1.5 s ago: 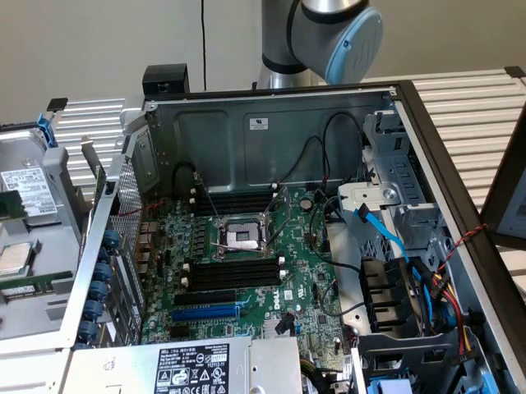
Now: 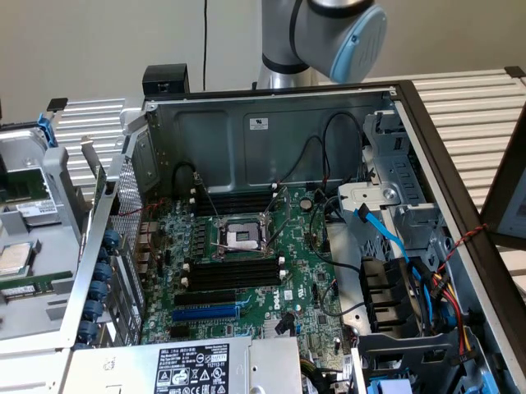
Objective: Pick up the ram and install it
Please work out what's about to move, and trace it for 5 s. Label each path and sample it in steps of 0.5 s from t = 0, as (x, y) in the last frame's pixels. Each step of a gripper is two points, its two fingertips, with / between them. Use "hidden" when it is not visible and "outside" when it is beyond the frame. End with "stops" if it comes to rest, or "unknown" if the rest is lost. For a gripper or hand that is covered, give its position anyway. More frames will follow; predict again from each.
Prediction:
green RAM stick: (0, 193) (15, 190) (30, 186) (44, 183) (64, 178) (84, 174) (104, 169) (124, 164) (144, 159) (164, 154) (181, 150)
black robot gripper: outside outside outside (59, 182)/(61, 177) (80, 178)/(82, 173) (101, 174)/(103, 169) (123, 170)/(124, 165) (144, 166)/(145, 161) (164, 161)/(164, 156) (184, 155)/(184, 150) (201, 150)/(201, 146)

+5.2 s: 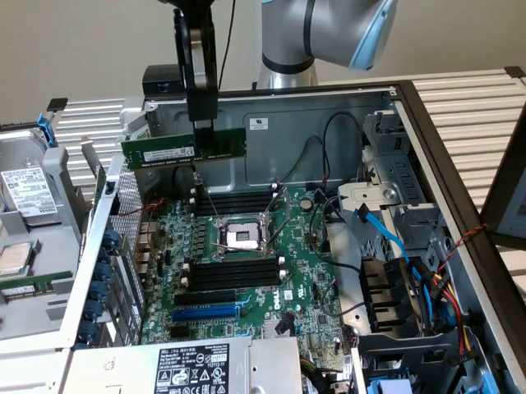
green RAM stick: (184, 149) (195, 146) (207, 144) (221, 142) (222, 143) (223, 147) (223, 152) (224, 154) (224, 155) (225, 159) (226, 163)
black robot gripper: (205, 149)/(205, 144) (215, 147)/(215, 142) (228, 145)/(228, 140) (242, 143)/(242, 138) (242, 144)/(242, 140) (242, 149)/(242, 144) (242, 154)/(242, 149) (242, 156)/(242, 151) (243, 157)/(243, 152) (243, 161)/(243, 156) (244, 166)/(244, 161)

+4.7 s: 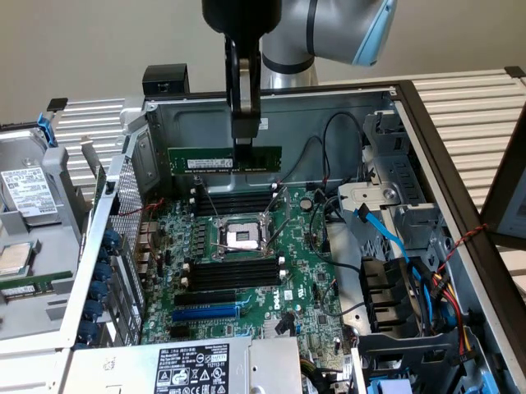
green RAM stick: (225, 160) (226, 166) (227, 171) (228, 177) (228, 183) (228, 189) (227, 195) (227, 202) (228, 211) (229, 220) (230, 229)
black robot gripper: (243, 163)/(243, 158) (244, 168)/(244, 163) (245, 173)/(245, 168) (245, 179)/(245, 174) (246, 185)/(246, 180) (245, 190)/(245, 185) (243, 197)/(243, 192) (244, 204)/(244, 199) (244, 212)/(244, 207) (245, 222)/(245, 217) (246, 230)/(246, 225)

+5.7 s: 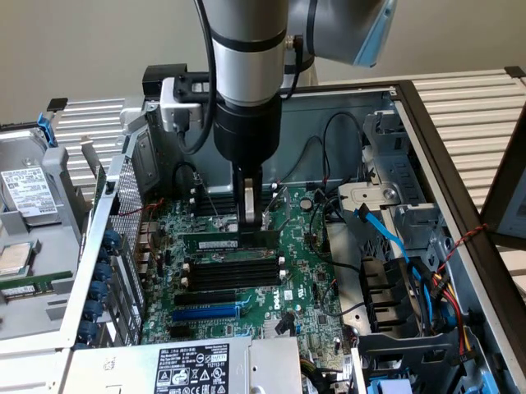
green RAM stick: (232, 242) (233, 248) (234, 254) (234, 258) (232, 262) (231, 265) stops
black robot gripper: (247, 243)/(247, 238) (249, 250)/(249, 245) (250, 256)/(250, 251) (250, 260)/(250, 255) (247, 264)/(247, 259) (246, 267)/(246, 262) stops

